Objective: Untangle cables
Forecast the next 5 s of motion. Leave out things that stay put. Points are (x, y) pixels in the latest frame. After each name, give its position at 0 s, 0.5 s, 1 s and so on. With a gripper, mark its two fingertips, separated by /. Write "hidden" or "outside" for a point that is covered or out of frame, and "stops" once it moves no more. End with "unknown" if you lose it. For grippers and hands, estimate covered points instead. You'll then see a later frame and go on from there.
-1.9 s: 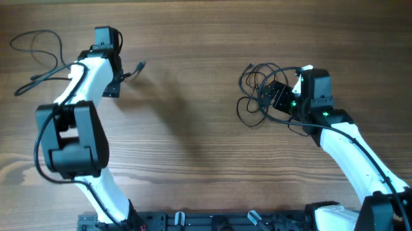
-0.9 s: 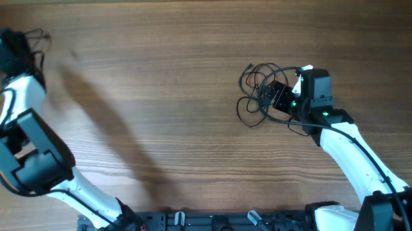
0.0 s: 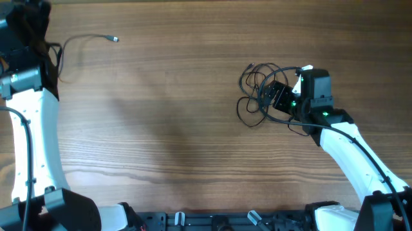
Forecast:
thin black cable: (256, 94) (256, 94) (256, 94) (256, 94) (255, 94) (251, 94) (241, 87) (237, 87) (237, 89) (239, 91) (238, 93)
thin black cable: (260, 87) (260, 87) (260, 87) (260, 87) (258, 89) (254, 88) (245, 80) (240, 80) (240, 83) (243, 86) (243, 88)
robot's left gripper: (16, 32)/outside (33, 68)/(51, 35) (54, 153)/(86, 125) (51, 204)/(84, 169) (50, 204)/(84, 170) (50, 205)/(83, 170) (65, 162)/(94, 135) (94, 147)/(107, 119) (146, 122)/(150, 96) (220, 112)/(221, 82) (228, 100)/(228, 93)
robot's right gripper: (265, 89)/(290, 99) (265, 89)/(290, 99) (265, 89)/(290, 99) (265, 87)/(286, 104) (236, 90)/(257, 97) (233, 82)/(234, 82) (228, 61)/(228, 61) (235, 66)/(235, 66) (235, 64)/(235, 64) (236, 62)/(236, 62) (229, 65)/(229, 65)

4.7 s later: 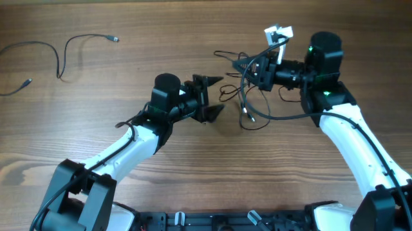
thin black cable: (240, 92) (240, 94) (250, 95) (239, 95) (232, 104) (236, 110) (231, 105) (223, 98) (219, 93) (218, 89) (208, 113)
thin black cable: (245, 87) (250, 88) (282, 86) (275, 93) (270, 107) (264, 113) (253, 107) (240, 100) (231, 91) (225, 80) (219, 111)
robot's left gripper: (225, 104)/(223, 79) (224, 100)/(224, 100) (203, 96)/(203, 96) (187, 89)/(187, 89) (191, 105)/(195, 80) (208, 113)/(216, 87) (200, 109)/(207, 83) (198, 116)/(205, 89) (208, 107)/(217, 83) (208, 109)/(222, 88) (194, 135)/(211, 113)
robot's right gripper: (233, 64)/(233, 64) (244, 54)/(244, 54) (318, 56)/(318, 56) (297, 57)/(299, 58) (262, 69)/(284, 73) (256, 83)/(271, 91) (227, 96)/(237, 98) (224, 87)/(224, 87) (215, 77)/(215, 77) (226, 54)/(226, 54) (319, 19)/(319, 19)

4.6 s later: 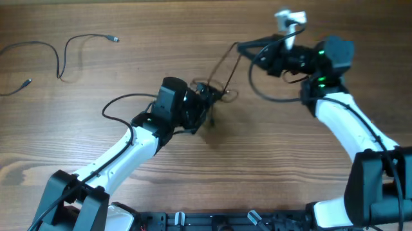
thin black cable: (218, 89) (206, 118) (205, 129) (194, 123) (179, 115) (164, 107) (167, 113) (176, 125) (193, 126) stops
thin black cable: (224, 78) (218, 119) (214, 133) (231, 118) (252, 97) (274, 76) (280, 94) (286, 105) (254, 96) stops
robot's left gripper: (204, 116)/(219, 95) (189, 143)/(205, 122) (200, 107)/(200, 107) (185, 76)/(185, 76) (173, 69)/(173, 69) (90, 112)/(90, 112) (57, 126)/(57, 125) (86, 109)/(86, 106) (155, 115)/(161, 95) (216, 122)/(232, 119) (227, 125)/(228, 125)
robot's right gripper: (241, 46)/(241, 45) (358, 12)/(358, 12) (343, 20)/(346, 23) (230, 85)/(246, 81) (206, 109)/(206, 109) (334, 41)/(334, 42) (377, 58)/(377, 58) (328, 43)/(330, 44) (265, 64)/(291, 72) (269, 80)/(293, 95) (269, 80)/(294, 95)

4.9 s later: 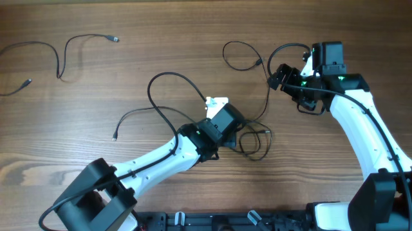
thin black cable: (192, 125) (187, 122) (181, 119) (186, 111) (194, 101) (198, 95) (198, 95) (198, 95) (197, 93) (193, 94) (183, 100)
thin black cable: (254, 96) (250, 94) (247, 92) (235, 93) (222, 94) (214, 95) (214, 94) (214, 94) (218, 88) (220, 86) (218, 91)
robot's left gripper: (222, 128)/(229, 128) (221, 118)/(239, 118) (226, 135)/(226, 135) (203, 84)/(203, 84) (192, 81)/(192, 81) (200, 75)/(200, 75) (202, 77)/(202, 77) (197, 76)/(197, 76) (210, 84)/(211, 84) (177, 69)/(184, 70) (182, 93)/(201, 94)
robot's right gripper: (269, 80)/(294, 95) (269, 80)/(294, 95) (264, 84)/(289, 97) (231, 90)/(251, 89) (221, 85)/(229, 83) (205, 82)/(214, 96) (205, 70)/(213, 88) (205, 70)/(213, 88) (209, 75)/(212, 81) (221, 88)/(222, 88) (217, 82)/(217, 82)

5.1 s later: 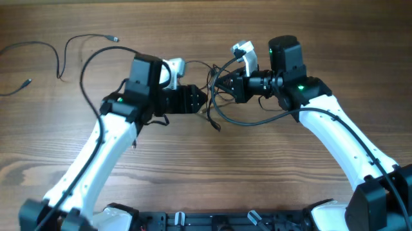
thin black cable: (182, 101) (182, 101) (182, 101) (185, 105) (135, 87) (108, 102) (106, 127) (127, 112) (150, 118) stops
thin black cable: (218, 92) (217, 90) (217, 90) (218, 94) (264, 85) (293, 92) (315, 95) (266, 102) (256, 103) stops
robot's left gripper: (188, 98)/(206, 98) (201, 102)/(212, 102) (208, 99)/(219, 98) (213, 95)/(213, 95) (77, 66)/(77, 66) (8, 79)/(8, 79) outside (63, 72)/(63, 72) (116, 69)/(117, 67) (170, 101)/(183, 80) (184, 117)/(187, 107)
robot's right gripper: (215, 83)/(215, 82) (215, 82)/(215, 82) (215, 82)/(215, 82) (214, 80)/(214, 80) (328, 75)/(328, 76) (365, 101)/(365, 101) (387, 102)/(387, 103) (282, 61)/(303, 71) (219, 93)/(239, 91) (232, 89)/(253, 95) (231, 90)/(252, 95)

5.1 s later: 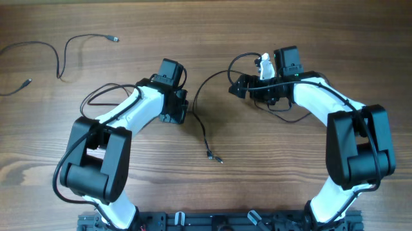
thin black cable: (148, 117) (148, 117) (148, 117) (141, 113) (136, 107) (126, 106) (114, 108) (102, 110) (113, 89) (140, 52) (164, 61)
thin black cable: (257, 103) (257, 103) (257, 103) (263, 103) (273, 103) (282, 105) (291, 108) (299, 111) (303, 112) stops
robot's left gripper: (184, 112)/(184, 112) (178, 120)/(184, 102) (191, 115)/(191, 114) (195, 90)/(195, 90) (202, 89)/(202, 89) (165, 82)/(165, 82) (156, 88)/(156, 88) (114, 85)/(115, 85) (102, 112)/(102, 112) (131, 13)/(131, 13) (140, 46)/(140, 45)
robot's right gripper: (230, 90)/(250, 95) (220, 87)/(238, 97) (220, 87)/(238, 97) (207, 83)/(220, 99) (200, 80)/(206, 90) (275, 75)/(275, 75) (275, 72)/(292, 86) (275, 77)/(293, 91) (265, 79)/(285, 92) (269, 80)/(290, 92) (270, 80)/(291, 92)

